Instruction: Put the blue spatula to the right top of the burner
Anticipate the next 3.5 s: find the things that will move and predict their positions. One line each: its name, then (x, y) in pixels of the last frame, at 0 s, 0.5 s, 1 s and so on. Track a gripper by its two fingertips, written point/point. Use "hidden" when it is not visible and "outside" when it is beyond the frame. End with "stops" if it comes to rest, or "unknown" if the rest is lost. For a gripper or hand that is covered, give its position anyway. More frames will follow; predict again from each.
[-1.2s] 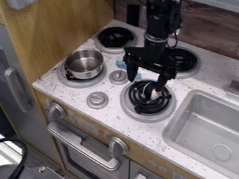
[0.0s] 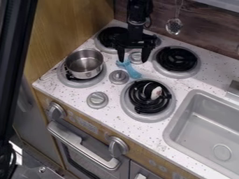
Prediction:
blue spatula: (128, 69) (128, 69) (129, 69) (133, 68) (166, 60) (179, 60) (174, 63) (171, 62)
black robot gripper: (121, 62)/(144, 62) (116, 61)/(137, 59) (115, 67)/(134, 64) (120, 68)/(137, 66) (153, 59)/(171, 59) (167, 58)/(186, 61) (162, 64)/(184, 68) (153, 66)/(178, 70)

